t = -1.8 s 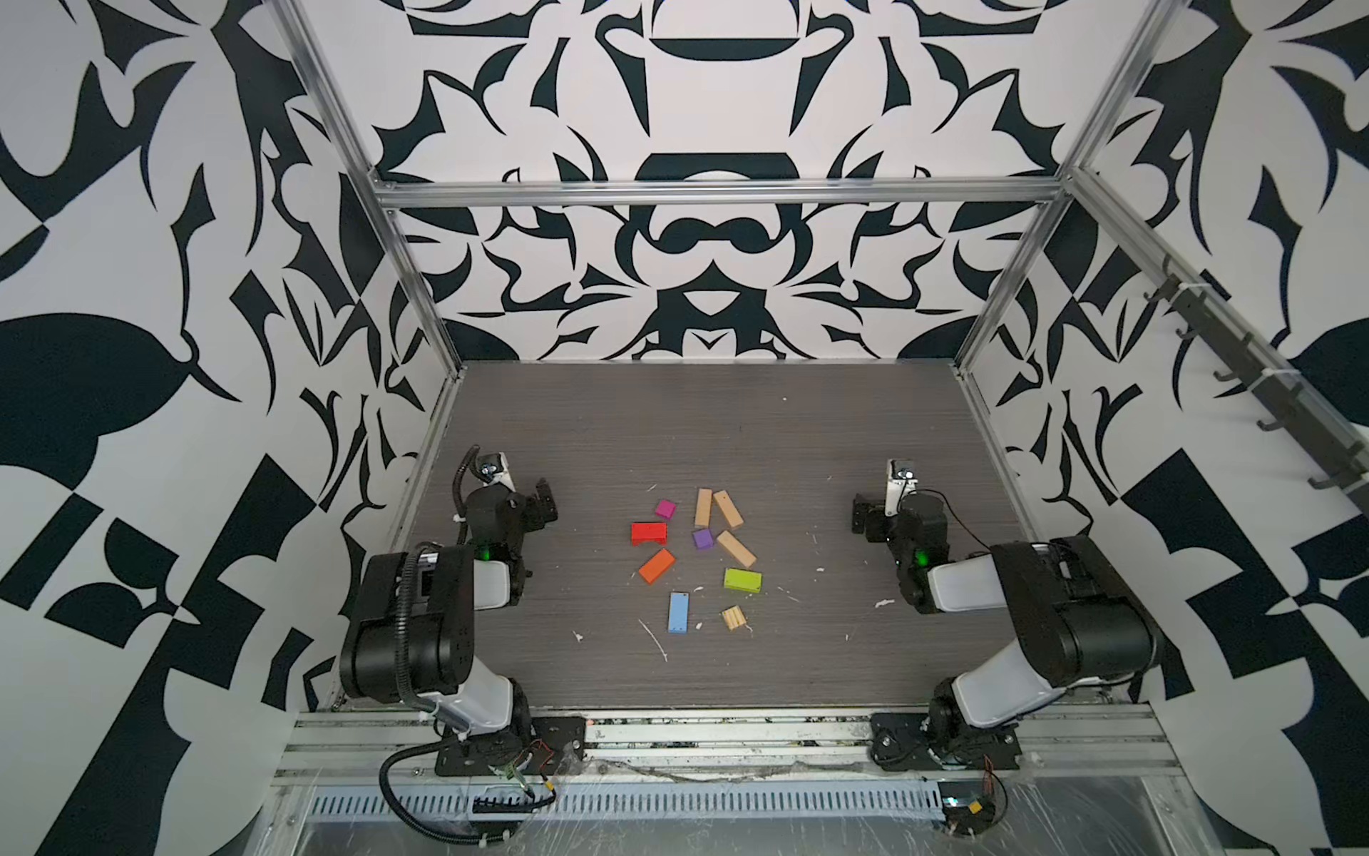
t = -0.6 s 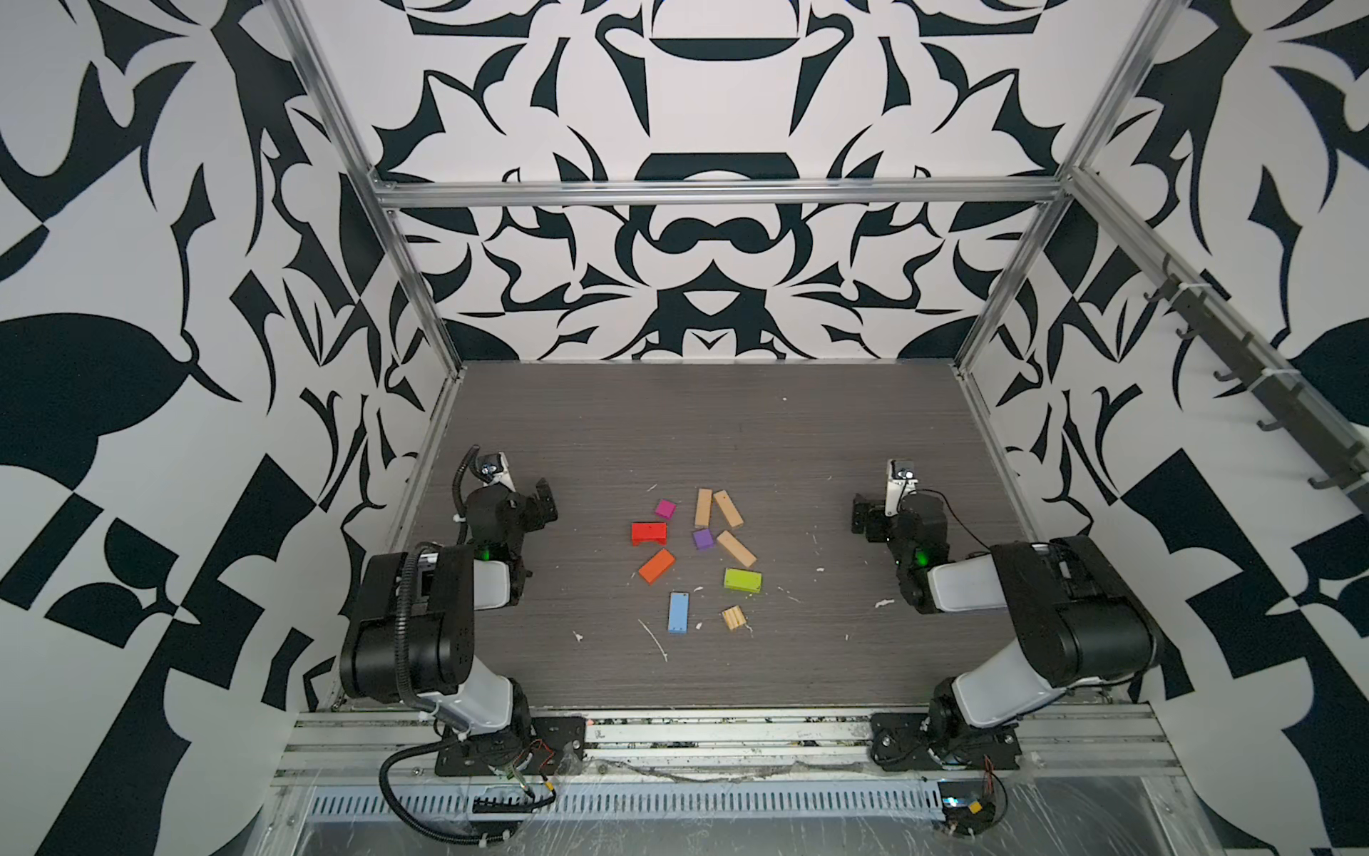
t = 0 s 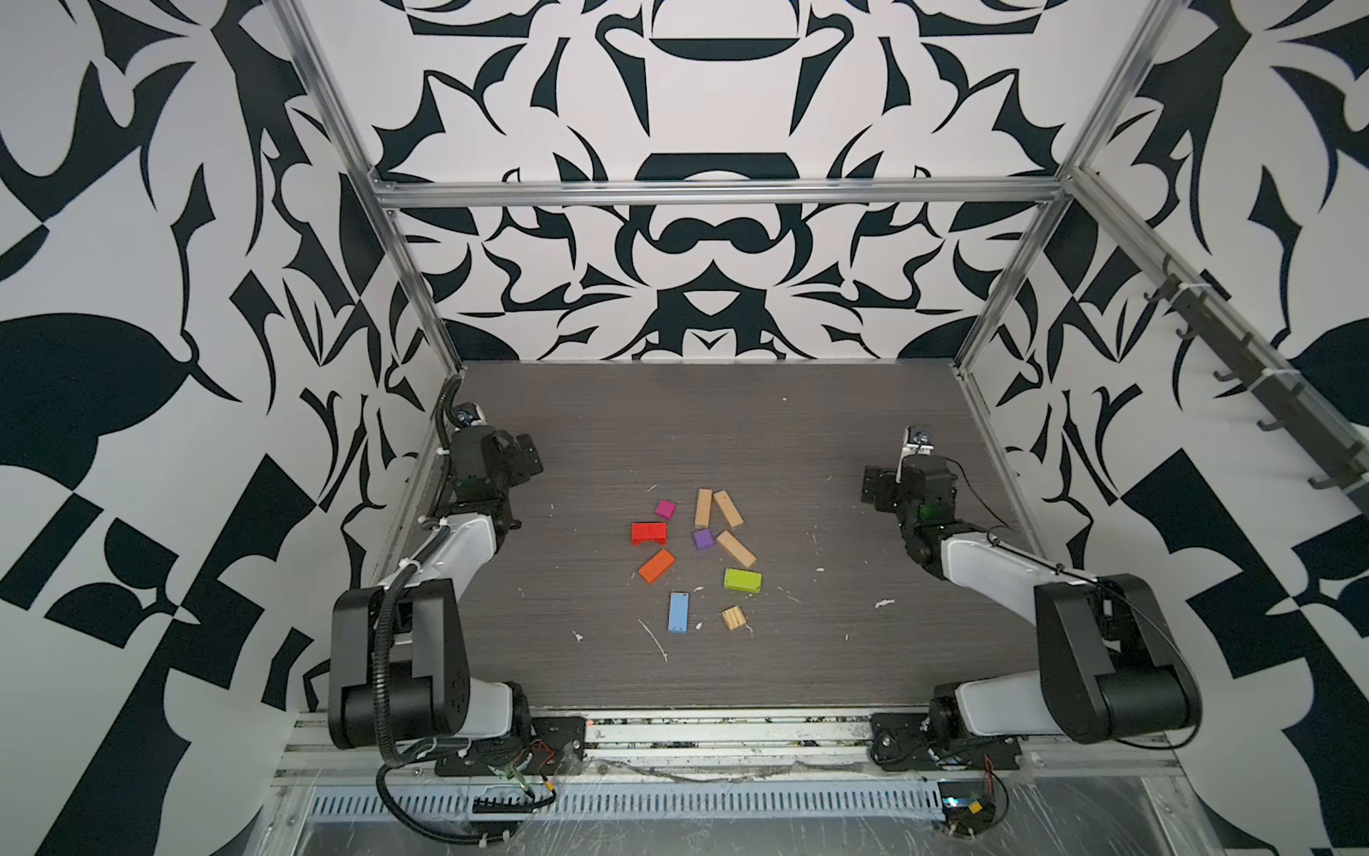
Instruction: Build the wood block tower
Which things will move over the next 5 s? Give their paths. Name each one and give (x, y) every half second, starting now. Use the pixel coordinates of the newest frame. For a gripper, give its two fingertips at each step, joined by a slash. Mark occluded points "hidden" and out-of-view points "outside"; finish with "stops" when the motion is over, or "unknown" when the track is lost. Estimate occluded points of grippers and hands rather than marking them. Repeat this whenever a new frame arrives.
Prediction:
robot's left gripper: (471, 460)/(524, 441) (508, 480)/(556, 453) (573, 498)/(620, 480) (633, 487)/(679, 478) (647, 487)/(691, 475) (648, 509)/(689, 492) (661, 512)/(702, 496) stops
robot's right gripper: (873, 469)/(929, 476) (838, 458)/(894, 462) (821, 488)/(874, 498) (789, 501)/(840, 506) (750, 511)/(799, 508) (723, 520)/(769, 513) (723, 522)/(770, 516) (738, 520)/(786, 515) (760, 508)/(808, 505) (732, 497)/(777, 493) (716, 502)/(760, 498)

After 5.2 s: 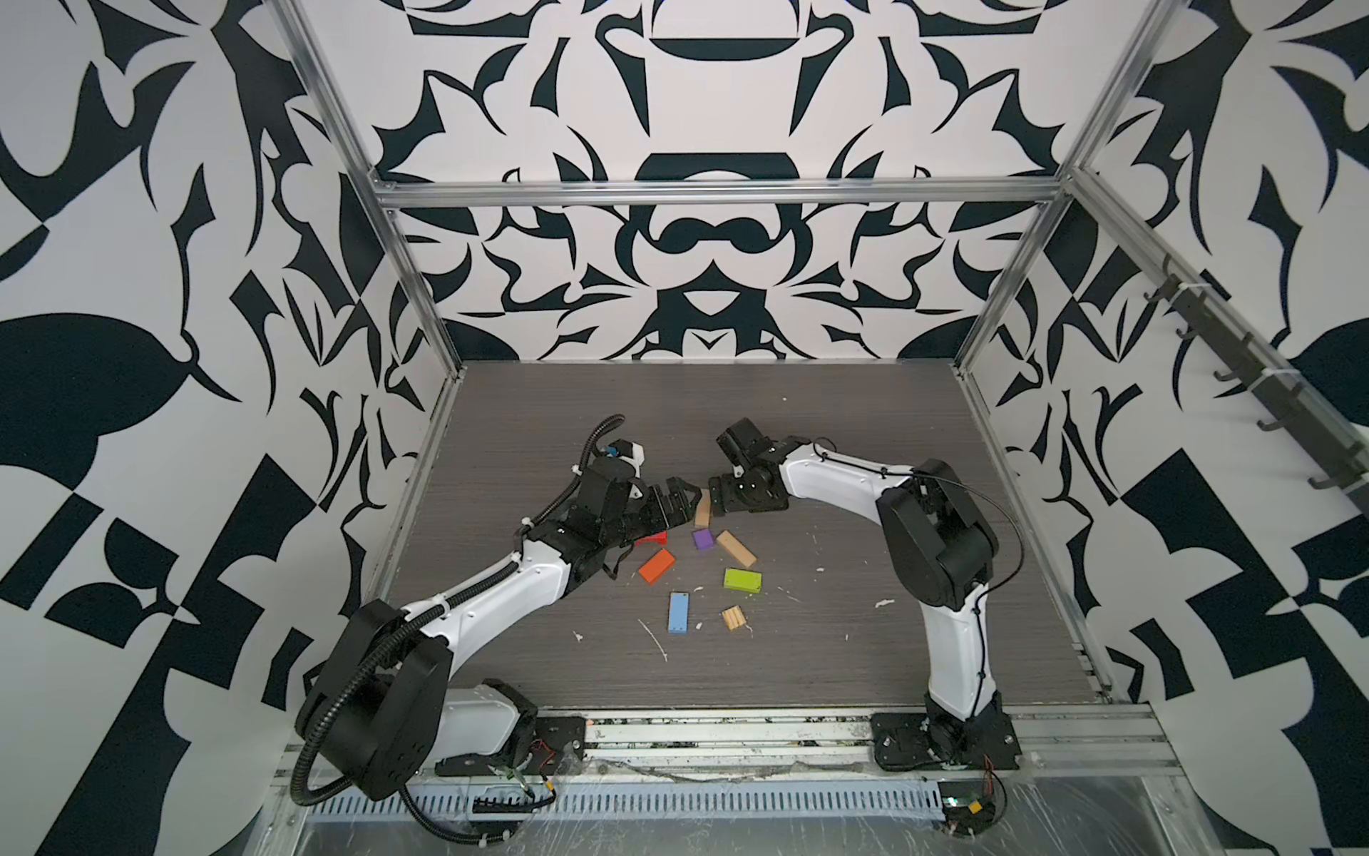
robot's left gripper: (659, 510)/(701, 493) (658, 512)/(700, 495) (658, 511)/(700, 495) (658, 513)/(701, 496) (660, 516)/(702, 499) (661, 516)/(703, 499) (662, 516)/(704, 499) (664, 513)/(706, 497) (664, 513)/(706, 497) (679, 497)/(722, 482) (695, 488)/(738, 476)
robot's right gripper: (715, 505)/(759, 501) (716, 508)/(758, 502) (726, 507)/(764, 501) (752, 508)/(790, 504) (773, 518)/(812, 516) (770, 519)/(811, 515) (765, 520)/(811, 516) (764, 522)/(812, 516) (763, 511)/(812, 504) (776, 506)/(825, 500) (795, 515)/(846, 513)

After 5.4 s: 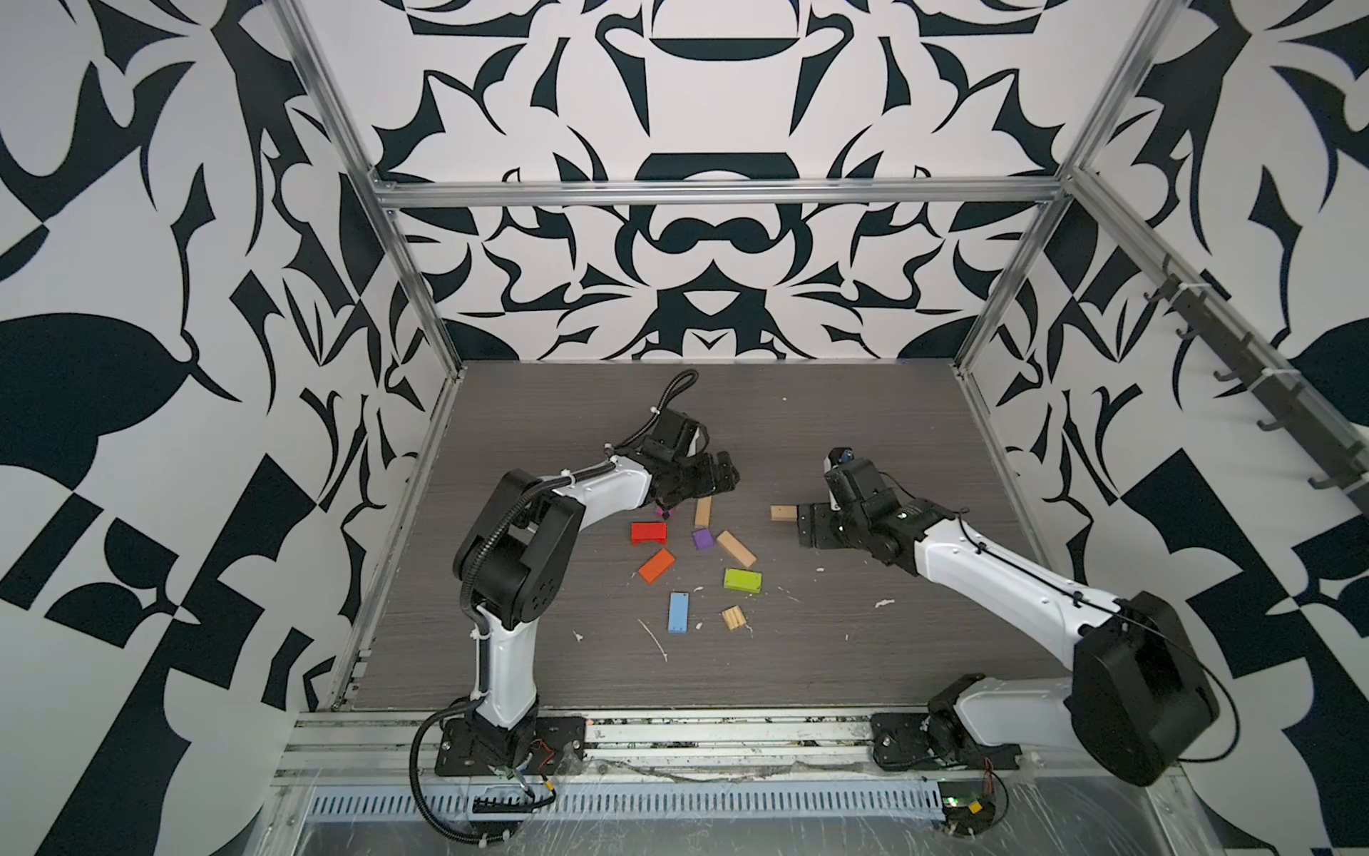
robot's left gripper: (695, 490)/(739, 477) (703, 493)/(745, 478) (718, 495)/(758, 481) (714, 474)/(756, 462) (681, 478)/(725, 465) (638, 497)/(684, 481) (621, 511)/(667, 494) (618, 523)/(664, 505) stops
robot's right gripper: (798, 523)/(849, 521) (799, 519)/(849, 518) (800, 518)/(849, 516) (787, 523)/(834, 517) (761, 515)/(810, 506) (731, 508)/(777, 496) (703, 513)/(746, 493) (697, 519)/(738, 496) (695, 525)/(734, 502) stops

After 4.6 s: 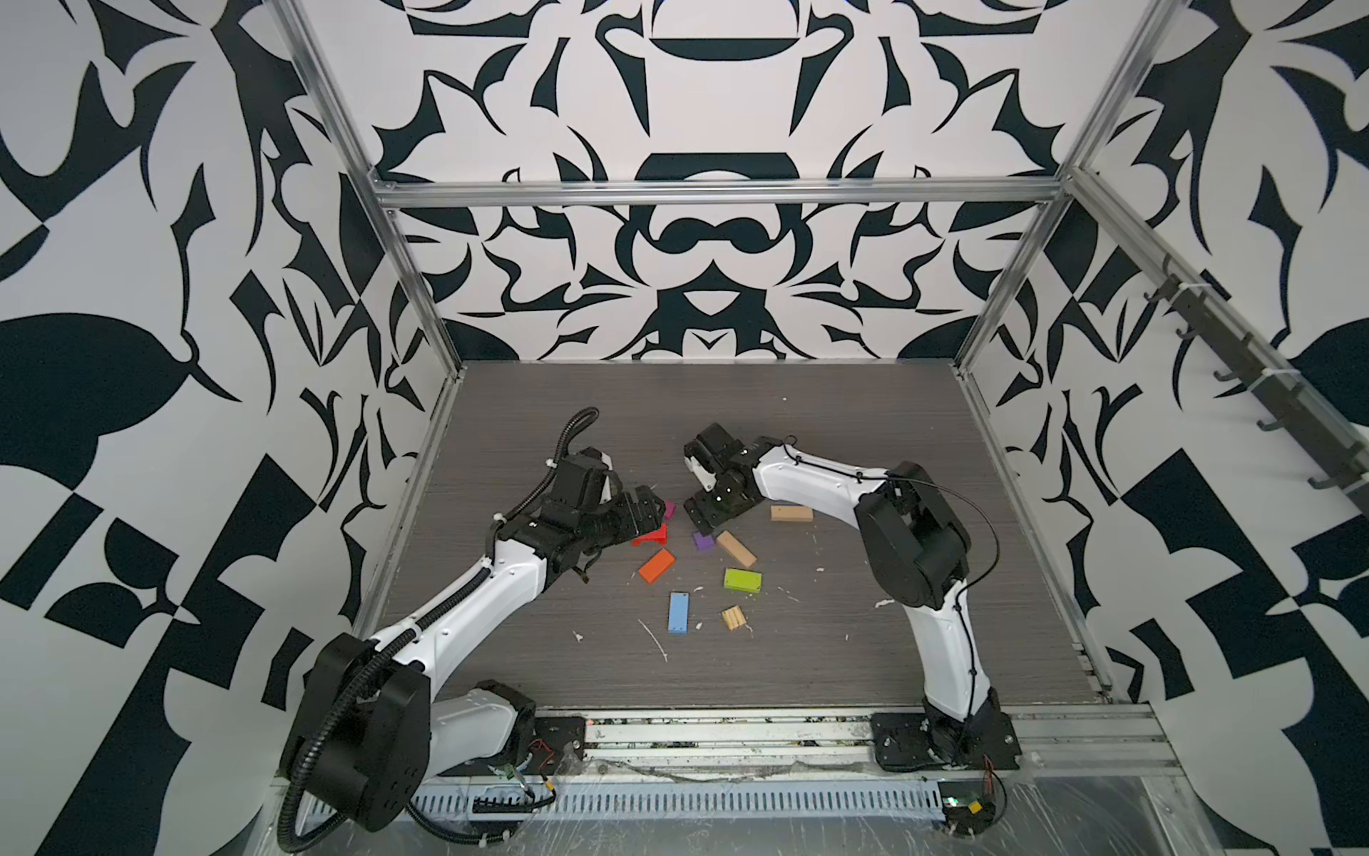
robot's left gripper: (617, 525)/(663, 506) (616, 528)/(662, 509) (618, 527)/(663, 508) (620, 527)/(666, 508) (624, 522)/(669, 504) (632, 515)/(676, 497) (640, 509)/(683, 491) stops
robot's right gripper: (695, 524)/(732, 502) (697, 522)/(729, 503) (699, 519)/(730, 502) (704, 499)/(737, 483) (727, 511)/(762, 496) (761, 537)/(799, 526) (783, 546)/(822, 543) (778, 549)/(816, 547) (778, 541)/(816, 541) (775, 533)/(813, 532) (775, 529)/(813, 530)

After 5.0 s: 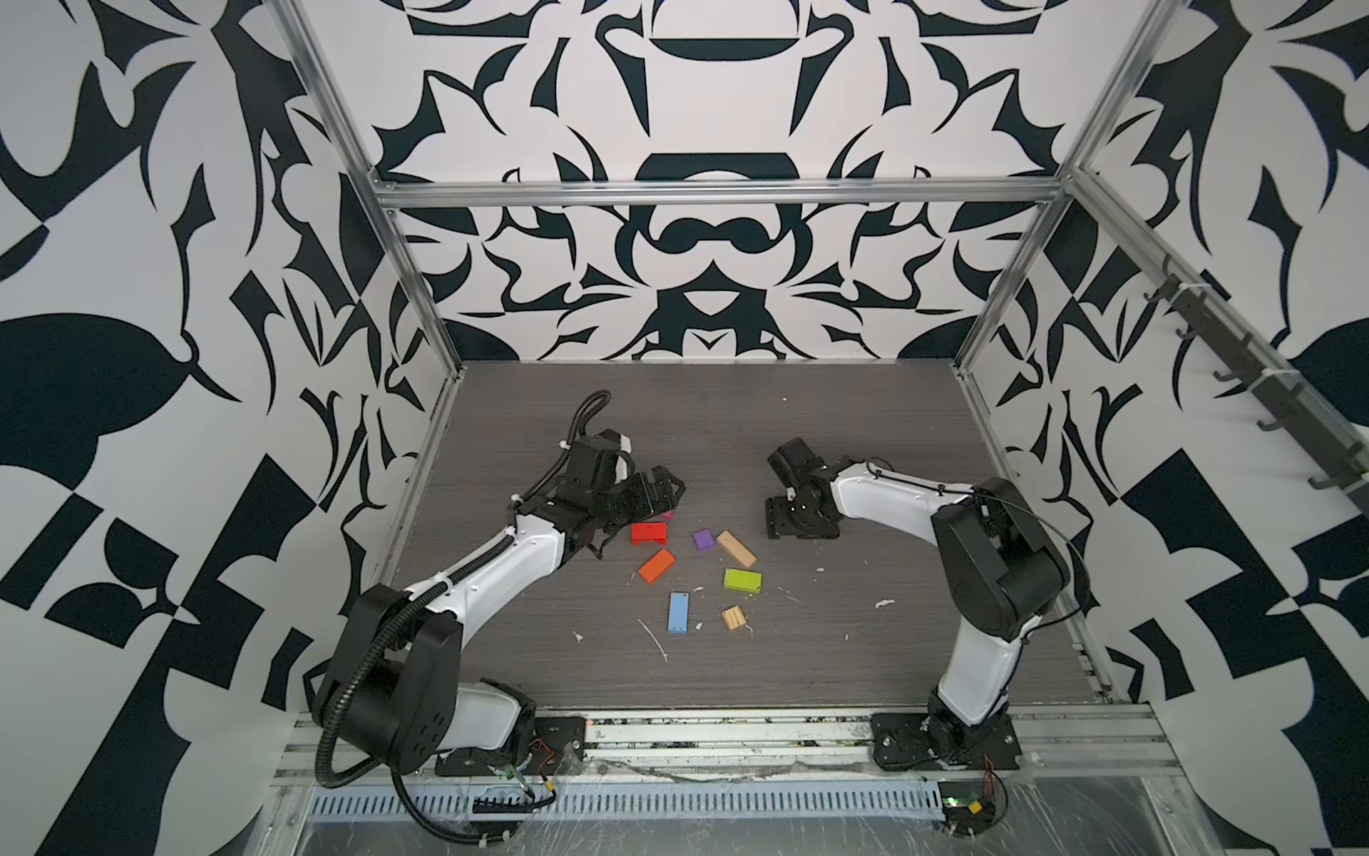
robot's right gripper: (775, 529)/(813, 530) (776, 528)/(814, 529) (775, 528)/(814, 528) (773, 525)/(813, 526) (770, 523)/(814, 525) (769, 522)/(814, 524) (770, 521)/(816, 522) (768, 517)/(812, 517) (768, 517)/(812, 517) (768, 513)/(816, 513) (770, 498)/(817, 497)

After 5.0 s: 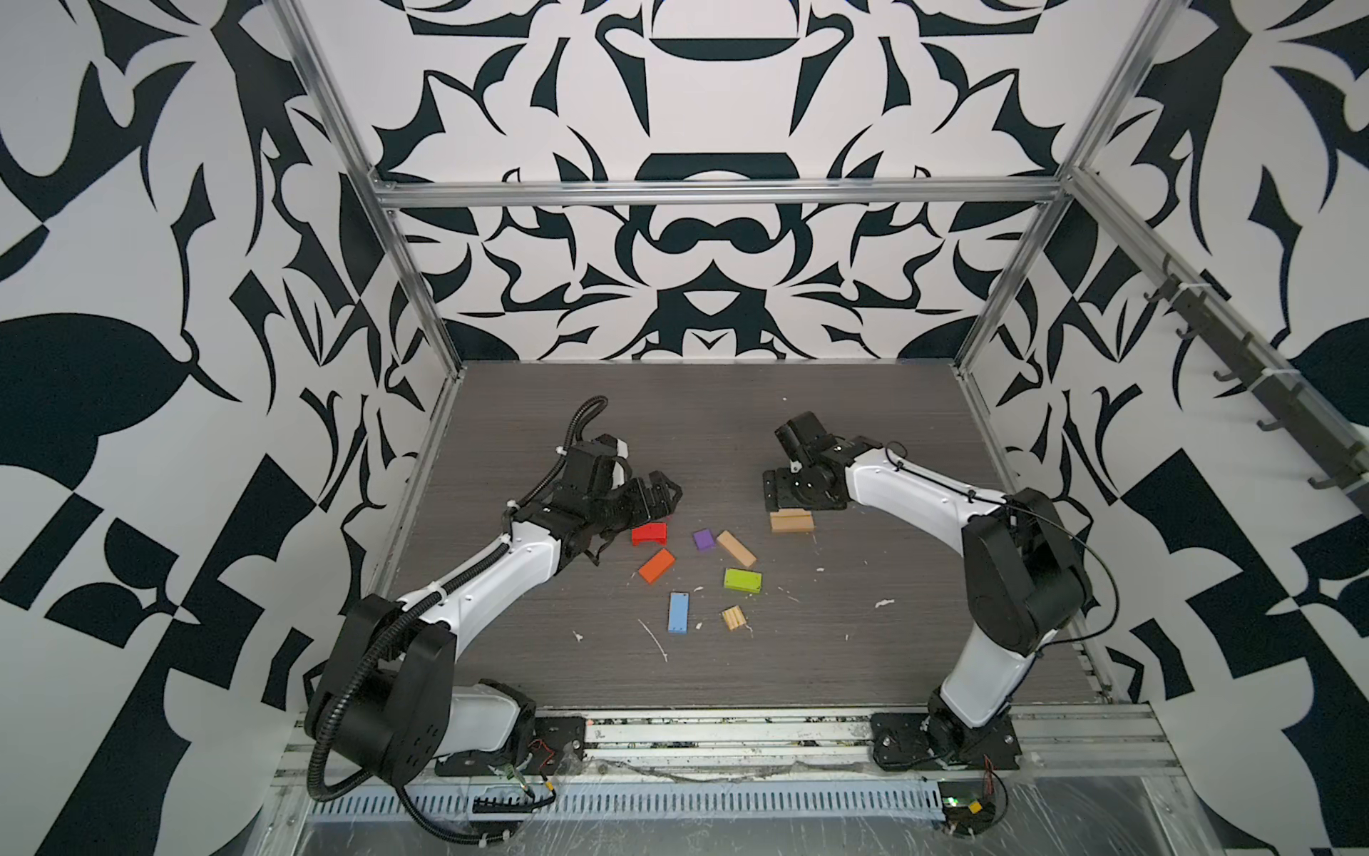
robot's right gripper: (770, 498)/(817, 497) (754, 502)/(797, 496) (738, 535)/(780, 529) (727, 552)/(770, 549) (730, 561)/(772, 557) (738, 561)/(780, 556) (751, 556)/(793, 552) (743, 544)/(789, 542) (721, 543)/(770, 544) stops

